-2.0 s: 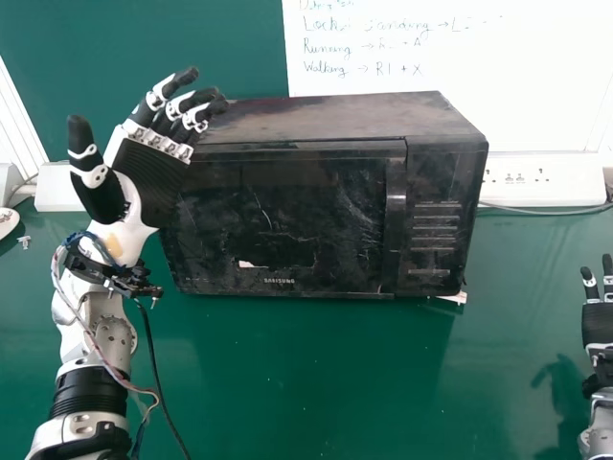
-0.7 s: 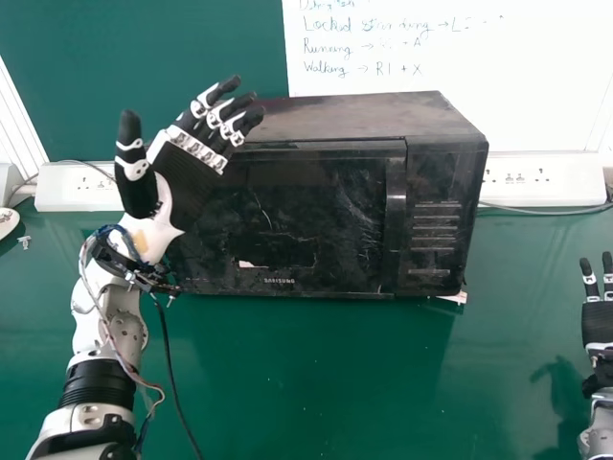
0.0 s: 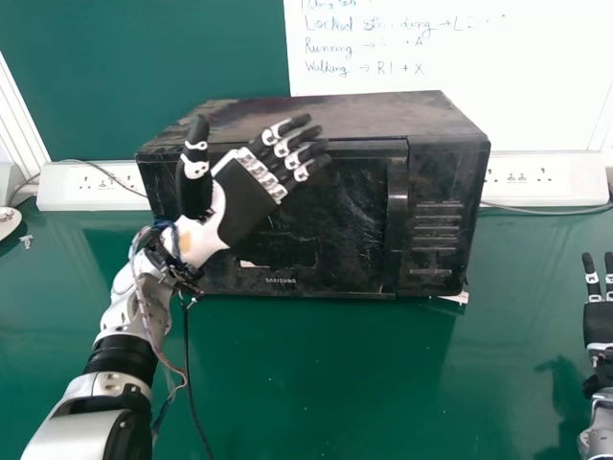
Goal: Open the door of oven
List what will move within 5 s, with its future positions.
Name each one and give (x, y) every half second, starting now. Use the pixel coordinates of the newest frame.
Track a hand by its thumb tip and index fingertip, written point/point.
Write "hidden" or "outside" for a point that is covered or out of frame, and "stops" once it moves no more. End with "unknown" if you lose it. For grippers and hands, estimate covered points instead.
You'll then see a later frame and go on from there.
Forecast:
left robot hand: (201, 117)/(308, 117) (247, 120)/(353, 134) (269, 128)/(365, 148) (284, 134)/(367, 157) (300, 141)/(369, 166) (309, 148)/(370, 174) (314, 149)/(369, 178) (323, 156)/(373, 186) (329, 152)/(378, 184) (333, 156)/(381, 189) (345, 160)/(388, 195)

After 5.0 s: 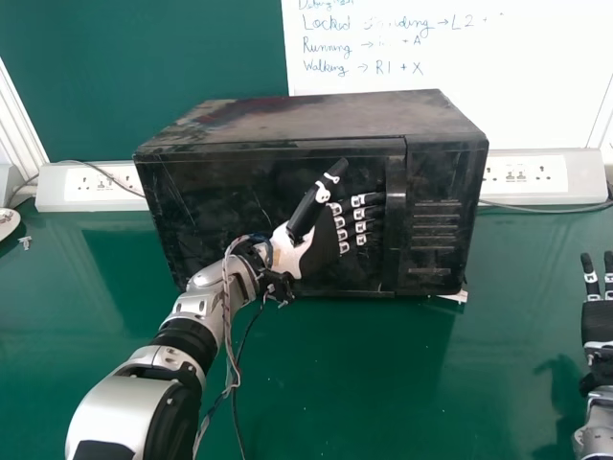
black microwave oven door: (277, 219) (277, 220) (277, 221) (280, 221) (282, 222) (283, 222) (282, 225) (279, 228) (276, 232) (273, 236) (271, 242)
left robot hand: (345, 160)/(388, 195) (360, 164)/(400, 201) (374, 168)/(411, 207) (379, 163)/(415, 205) (385, 162)/(418, 205) (393, 164)/(422, 208) (397, 168)/(428, 213) (392, 173)/(429, 219) (381, 180)/(426, 225) (370, 188)/(420, 233) (349, 203)/(413, 249)

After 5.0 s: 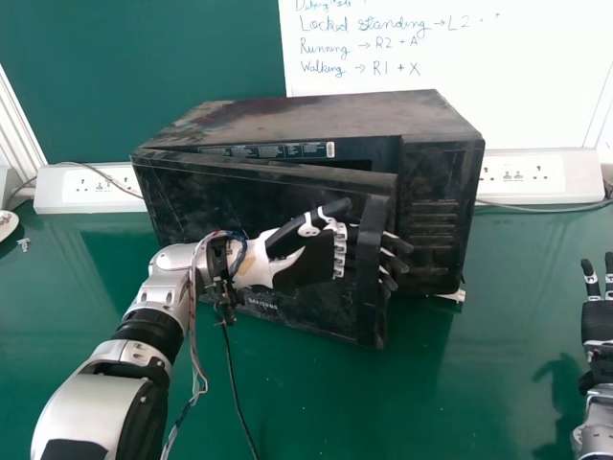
black microwave oven door: (271, 242) (274, 251) (276, 257) (272, 263) (264, 267) (254, 271) (243, 273) (229, 275) (223, 279) (206, 290) (183, 299)
left robot hand: (349, 203)/(413, 249) (327, 225)/(402, 279) (312, 239)/(394, 300) (292, 258)/(382, 317) (269, 265)/(365, 330) (248, 288)/(343, 357) (222, 282)/(323, 355) (197, 278)/(302, 354) (177, 277)/(283, 363) (126, 272)/(240, 369) (68, 271)/(185, 354)

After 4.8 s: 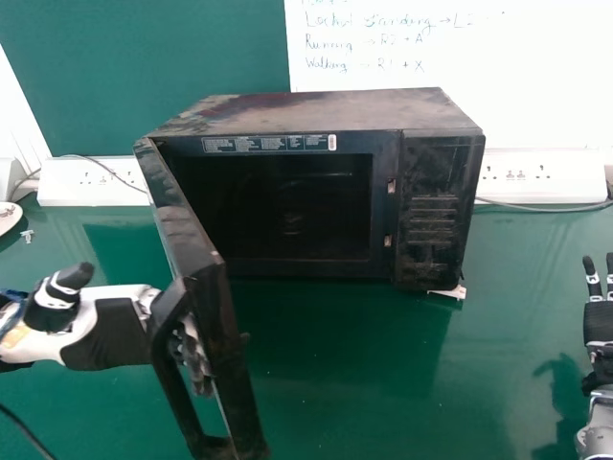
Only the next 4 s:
black microwave oven door: (195, 297) (165, 302) (133, 321) (165, 314) (154, 317) stops
left robot hand: (91, 268)/(211, 373) (34, 276)/(146, 327) (0, 225)/(75, 266) outside outside outside outside outside outside
right robot hand: (597, 322)/(587, 257) (599, 323)/(590, 267) (601, 324)/(592, 272) (606, 326)/(600, 279) (604, 326)/(598, 279) stops

